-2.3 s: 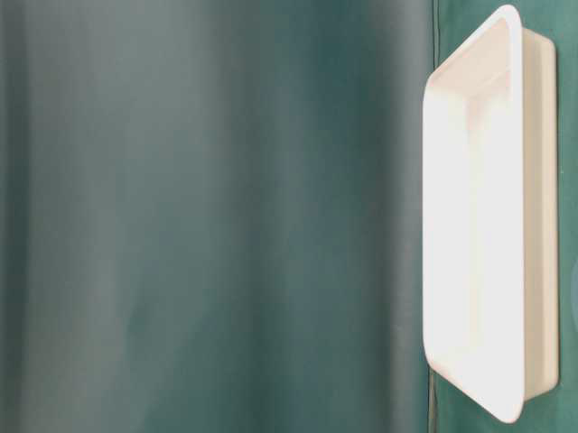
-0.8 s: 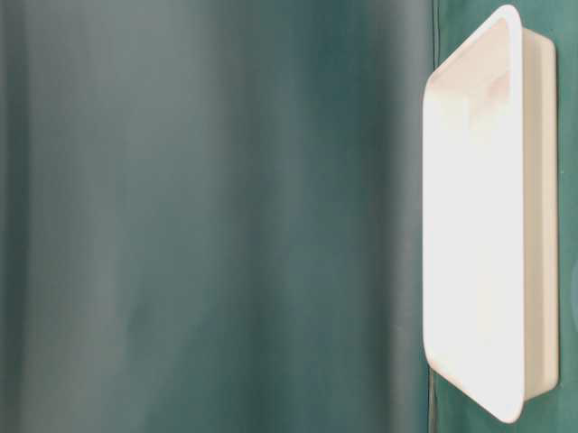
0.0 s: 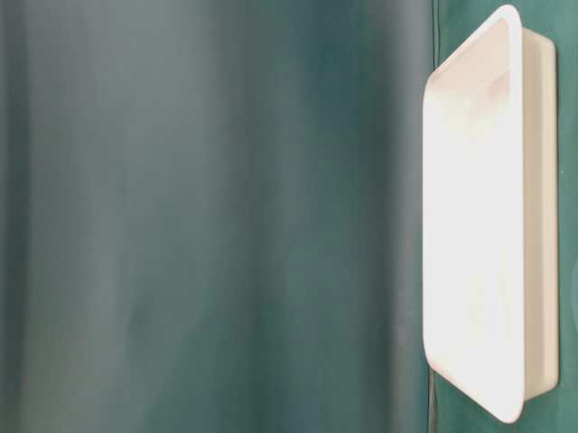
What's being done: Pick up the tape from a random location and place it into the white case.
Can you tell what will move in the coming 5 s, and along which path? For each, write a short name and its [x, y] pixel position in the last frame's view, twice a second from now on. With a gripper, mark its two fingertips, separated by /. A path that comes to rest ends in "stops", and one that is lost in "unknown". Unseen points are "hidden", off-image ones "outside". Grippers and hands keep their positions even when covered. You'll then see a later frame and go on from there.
left gripper: outside outside [90, 404]/[132, 341] [47, 224]/[106, 197] outside outside outside outside outside outside outside

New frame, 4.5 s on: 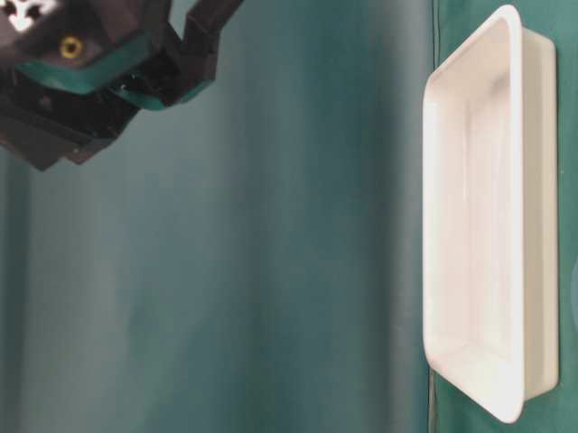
white tape roll: hidden hidden hidden hidden hidden hidden hidden hidden hidden [249, 8] [169, 7]

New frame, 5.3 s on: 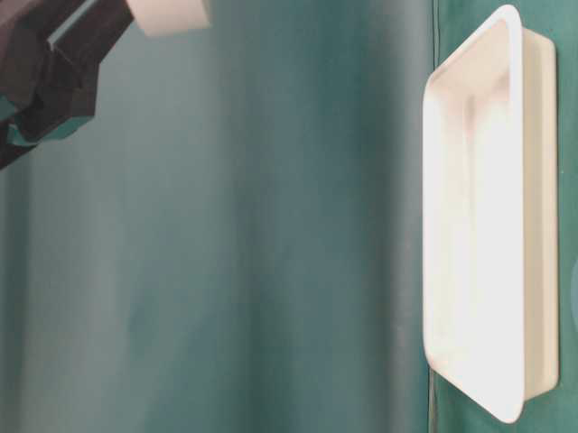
white tape roll: [168, 7] [166, 7] [145, 69] [147, 195] [175, 210] [209, 202] [227, 214] [229, 223] [261, 221] [311, 218] [388, 221]
left gripper: outside outside outside [131, 206]/[140, 230] [167, 205]/[171, 224] [210, 204]/[208, 217] [230, 219]/[227, 229] [233, 227]/[229, 238] [265, 226]/[260, 237] [315, 223]/[309, 235] [393, 225]/[384, 237]

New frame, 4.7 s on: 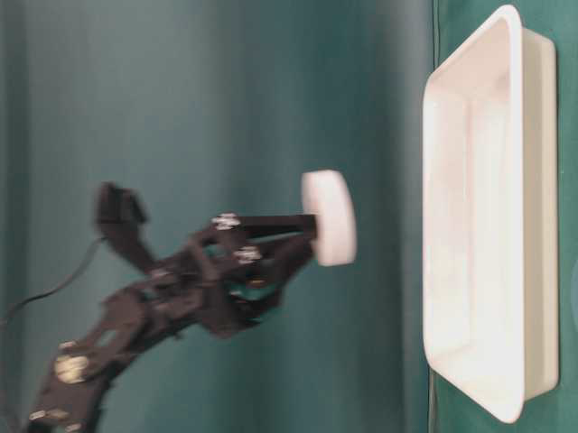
white tape roll: [330, 217] [423, 223] [479, 228] [484, 230] stops
left gripper: [334, 222]/[327, 235] [429, 226]/[418, 238] [486, 230]/[473, 241] [486, 229]/[468, 249] [424, 224]/[404, 256] [337, 228]/[329, 258] [356, 209]/[344, 233] [298, 254]/[294, 269] outside outside outside

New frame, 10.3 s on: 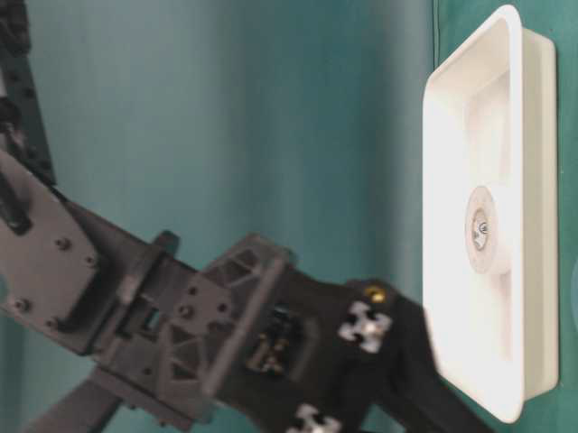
blue tape roll: hidden hidden hidden hidden hidden hidden hidden [417, 424] [267, 416] [199, 411] [199, 411]

